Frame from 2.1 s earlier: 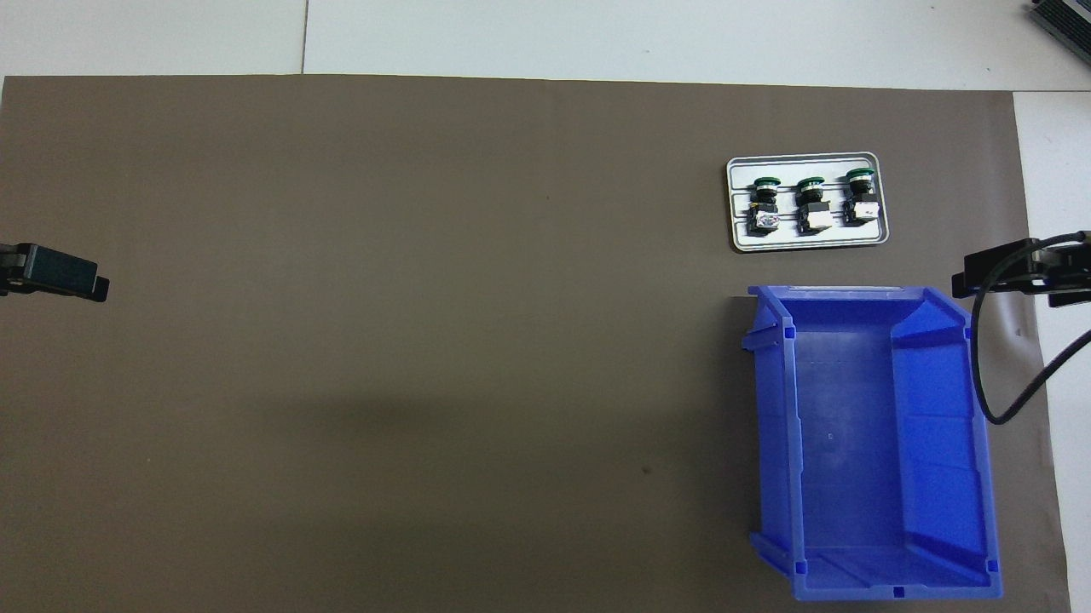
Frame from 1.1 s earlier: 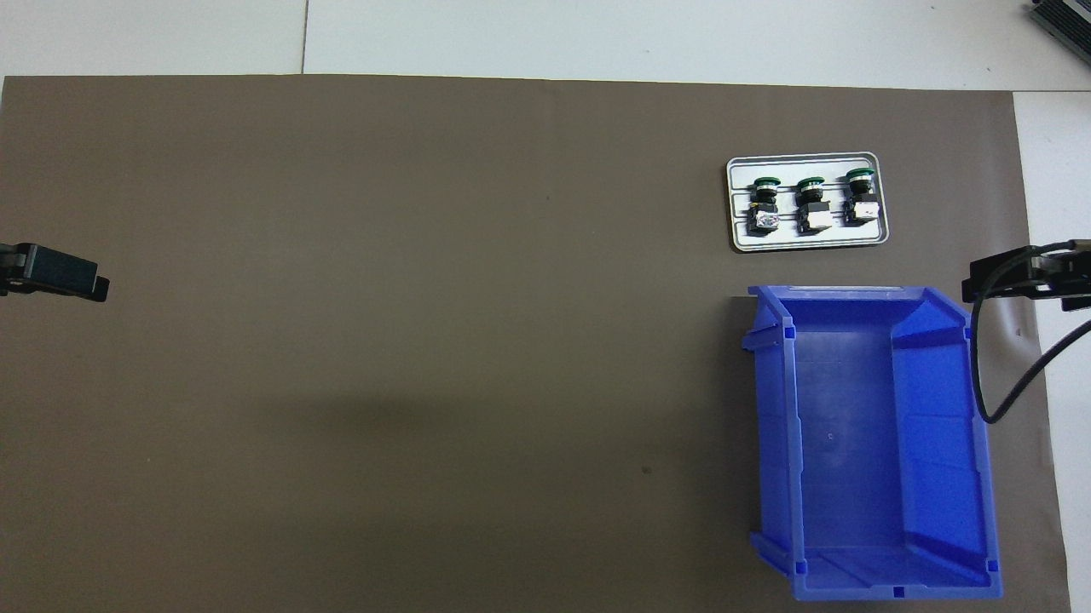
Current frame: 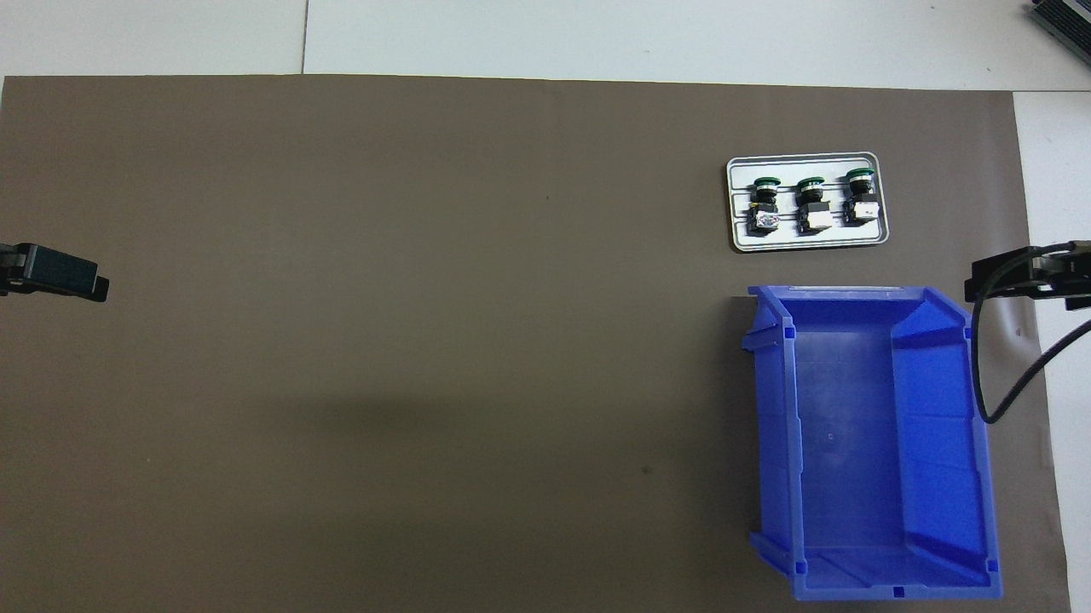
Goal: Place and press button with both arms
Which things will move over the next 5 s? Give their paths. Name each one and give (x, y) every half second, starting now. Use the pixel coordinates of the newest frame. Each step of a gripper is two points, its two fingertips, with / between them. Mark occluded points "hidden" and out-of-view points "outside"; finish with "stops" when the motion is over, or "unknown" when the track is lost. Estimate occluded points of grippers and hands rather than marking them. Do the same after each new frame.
green push button: (813, 204) (813, 204) (813, 204) (813, 204) (813, 204) (813, 204) (813, 204) (780, 195) (732, 183) (684, 170) hidden
robot's right gripper: (1068, 299)/(973, 291) (1048, 272)/(957, 266) (937, 209)/(866, 204) (875, 199)/(813, 197) (846, 204)/(789, 201) (835, 209)/(794, 208) (832, 215)/(793, 215) (824, 208)/(800, 206) (833, 162)/(811, 146) (707, 173)/(696, 145) (574, 249)/(572, 219)

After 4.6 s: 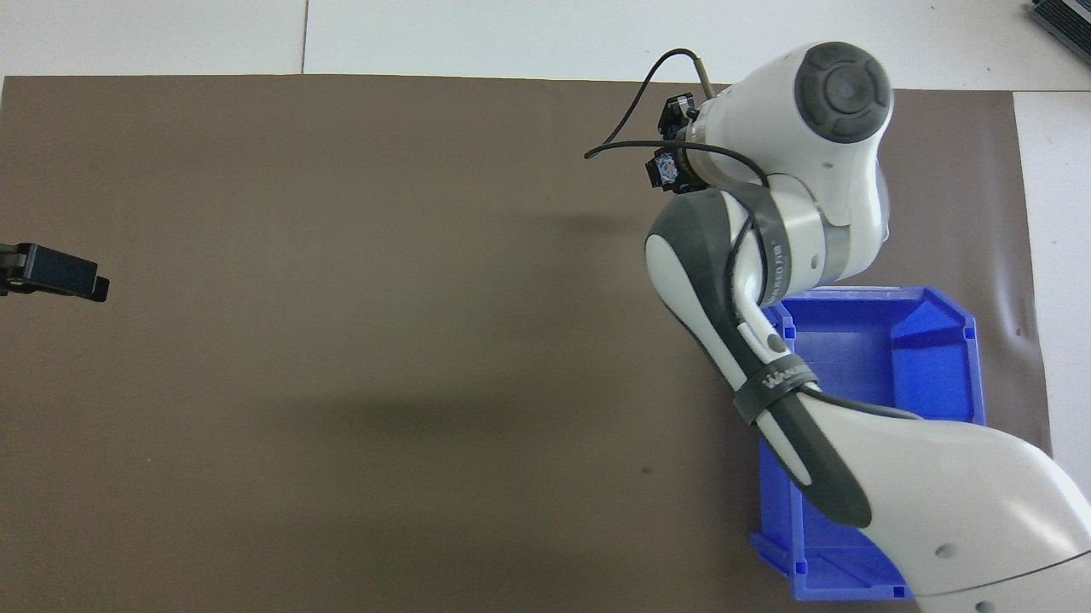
green push button: (673, 167) hidden hidden hidden (484, 330) hidden hidden hidden (484, 330) stops
robot's left gripper: (94, 289)/(1, 284) (94, 289)/(1, 284) (94, 289)/(1, 284) (94, 289)/(1, 284) (94, 289)/(1, 284) (94, 289)/(1, 284) (101, 289)/(8, 284) (205, 287)/(120, 261) (273, 297)/(215, 242) (407, 318)/(377, 254) (469, 339)/(453, 279)
robot's right gripper: (670, 185)/(662, 156) (546, 271)/(546, 242) (474, 329)/(477, 302) (478, 344)/(481, 319) (474, 343)/(476, 317) (473, 351)/(467, 291) (590, 279)/(564, 209) (787, 226)/(736, 166) (956, 220)/(878, 183) (1065, 274)/(968, 254) (1067, 300)/(971, 289)

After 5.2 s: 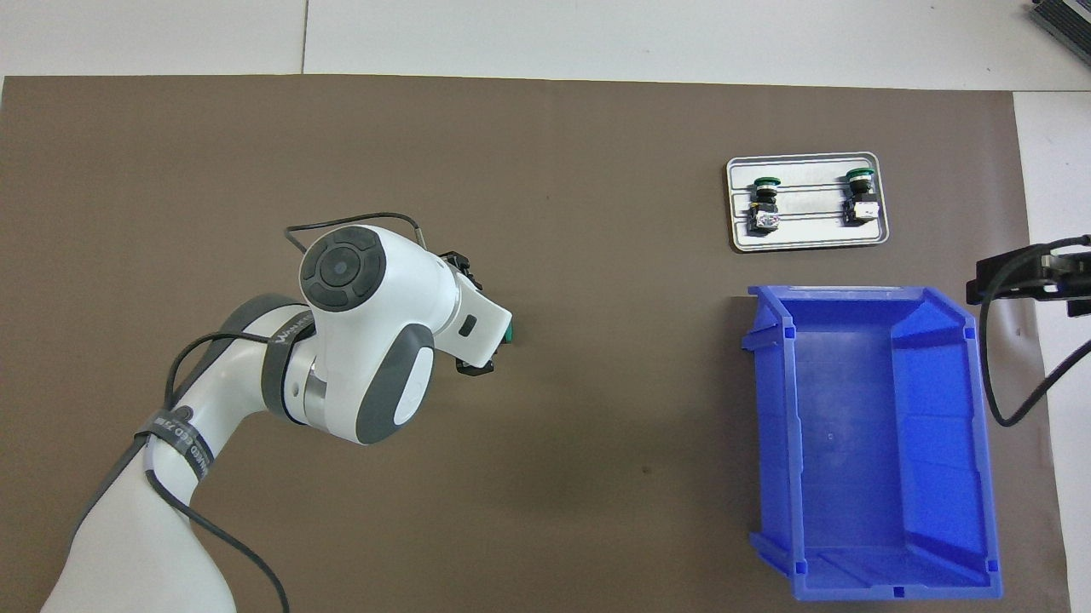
green push button: (484, 330) hidden hidden hidden (457, 269) (416, 269) (425, 272) (433, 275) (453, 273) (466, 276) (466, 286)
robot's left gripper: (489, 348)/(475, 289) (512, 350)/(499, 295) (512, 351)/(500, 298) (511, 327)/(505, 302) (474, 287)/(466, 261) (429, 279)/(421, 254) (417, 276)/(407, 251) (443, 281)/(433, 257) (471, 277)/(460, 253) (484, 275)/(471, 251) (481, 288)/(469, 263)

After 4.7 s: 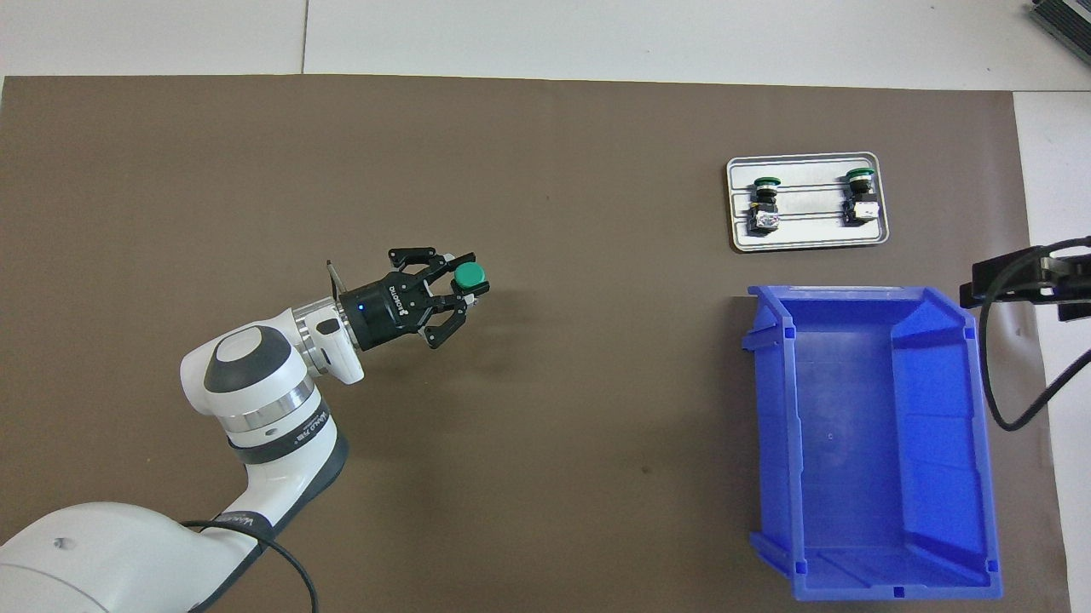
green push button: (469, 278) (464, 291) (459, 304) (457, 303) stops
robot's left gripper: (484, 280)/(472, 255) (470, 299)/(458, 275) (473, 307)/(461, 283) (471, 305)/(458, 281) (466, 305)/(449, 273) (456, 301)/(435, 263) (444, 284)/(421, 247) (433, 245)/(405, 209) (455, 235)/(419, 200) (440, 212)/(405, 175) (428, 208)/(388, 179)
robot's right gripper: (1060, 309)/(968, 297) (1069, 310)/(976, 298) (1068, 308)/(976, 299) (1062, 308)/(969, 300) (1077, 308)/(981, 300) (1089, 307)/(990, 301) stops

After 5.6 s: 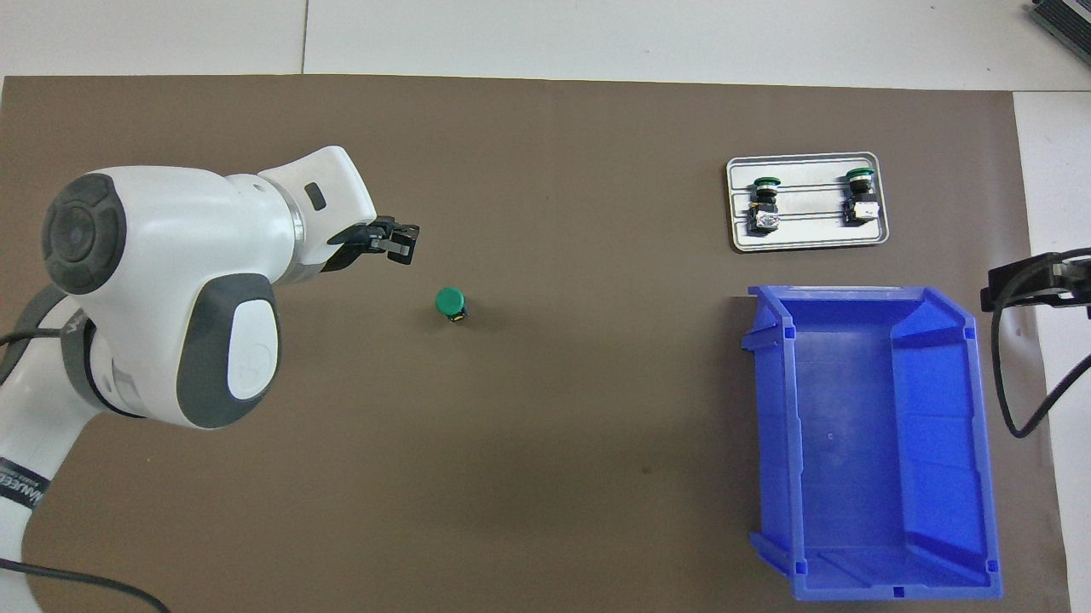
robot's left gripper: (414, 231)/(389, 222) (430, 264)/(429, 264) (446, 289)/(446, 289) (456, 299)/(455, 298) (454, 299)/(453, 298) (442, 289)/(442, 288) (355, 284)/(312, 267) (238, 288)/(166, 276) (147, 280)/(63, 271) (107, 273)/(14, 263) (76, 283)/outside
robot's right gripper: (1089, 307)/(990, 301) (1089, 307)/(990, 301) (1072, 302)/(977, 294) (1072, 294)/(977, 287) (1076, 288)/(981, 283) (1073, 288)/(977, 284) (1074, 285)/(978, 281) (1039, 279)/(944, 278) (803, 267)/(719, 262) (560, 270)/(487, 279) (479, 295)/(417, 312)

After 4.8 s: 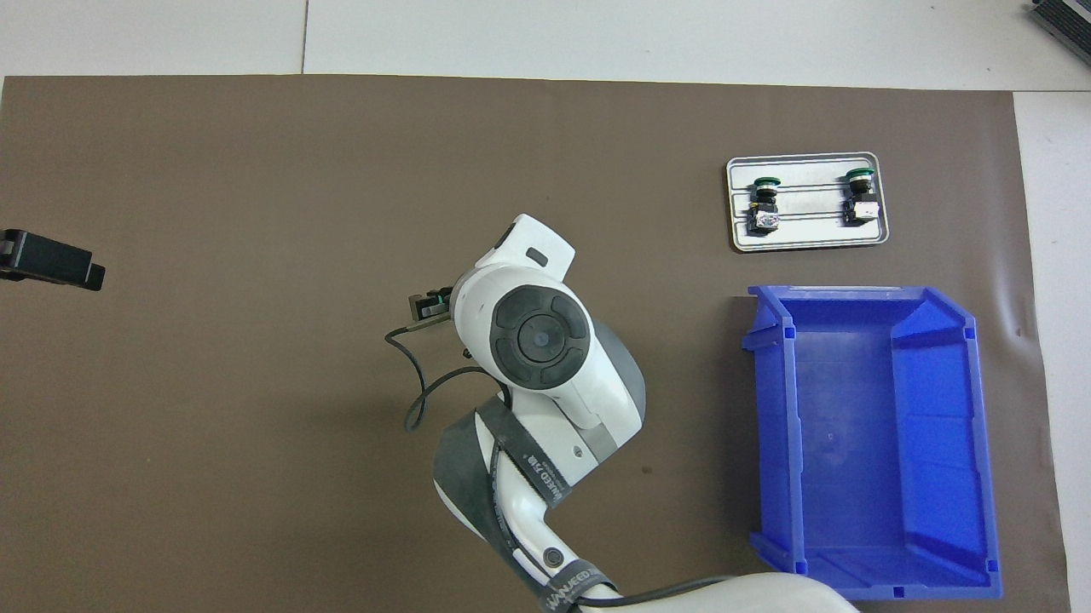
green push button: hidden (450, 305) (450, 305) (450, 304) (498, 280) (596, 233) (738, 214) (895, 282) (896, 343) (873, 350) (868, 352)
robot's right gripper: (507, 283)/(440, 297) (478, 295)/(420, 315) (479, 295)/(422, 315) (464, 299)/(438, 309) (467, 292)/(446, 301) (541, 242)/(516, 248) (757, 206)/(727, 210) (926, 295)/(898, 299) (899, 348)/(874, 350) (871, 351)/(848, 352) (875, 354)/(835, 356)

